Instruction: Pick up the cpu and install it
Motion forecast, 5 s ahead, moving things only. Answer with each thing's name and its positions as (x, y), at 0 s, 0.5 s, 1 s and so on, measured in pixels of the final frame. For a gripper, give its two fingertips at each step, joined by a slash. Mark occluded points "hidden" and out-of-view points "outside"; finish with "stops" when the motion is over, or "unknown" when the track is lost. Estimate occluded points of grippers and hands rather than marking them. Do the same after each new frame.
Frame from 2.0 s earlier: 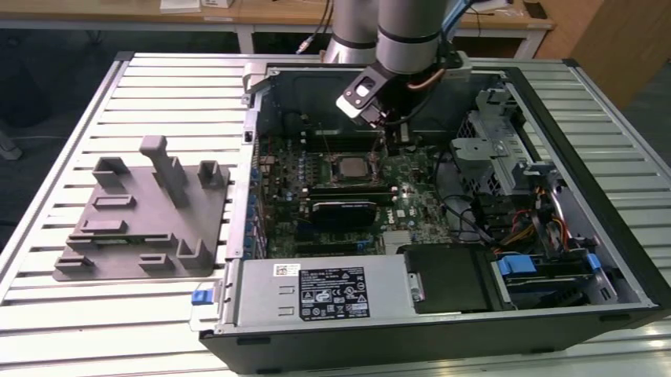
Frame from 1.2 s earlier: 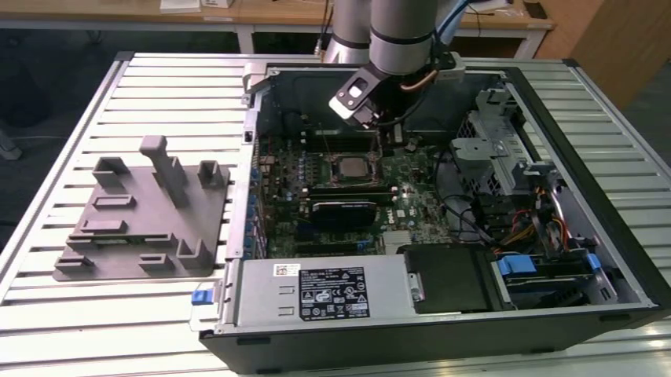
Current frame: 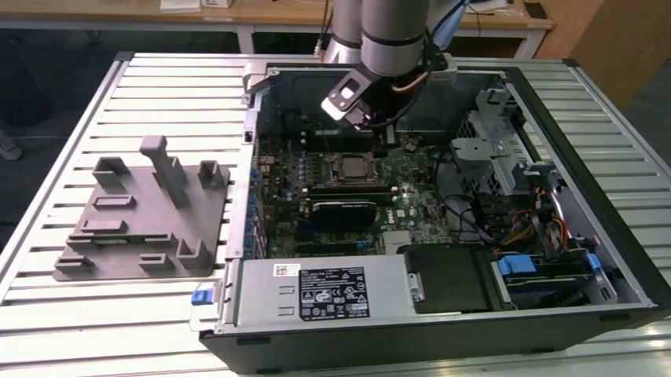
gripper: (378, 160)/(378, 160) (376, 161)/(376, 160) (374, 161)/(374, 161) (373, 161)/(373, 161) (371, 162)/(371, 161) (368, 162)/(368, 162) (368, 162)/(368, 162) (363, 163)/(363, 162) (358, 163)/(358, 163) (357, 163)/(357, 163) (353, 163)/(353, 163)

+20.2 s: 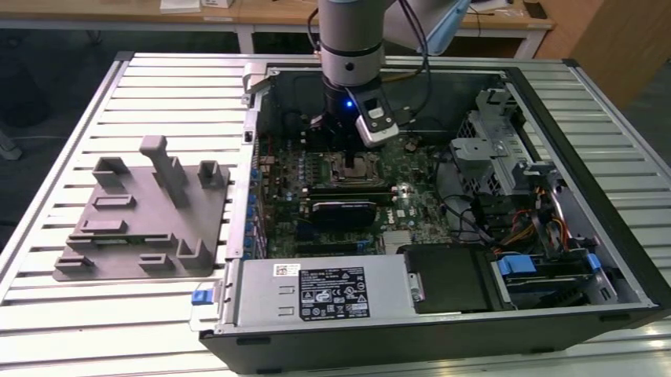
gripper: (349, 168)/(349, 168) (348, 168)/(348, 168) (347, 168)/(346, 168) (345, 169)/(344, 169) (343, 170)/(342, 170) (340, 171)/(340, 171) stops

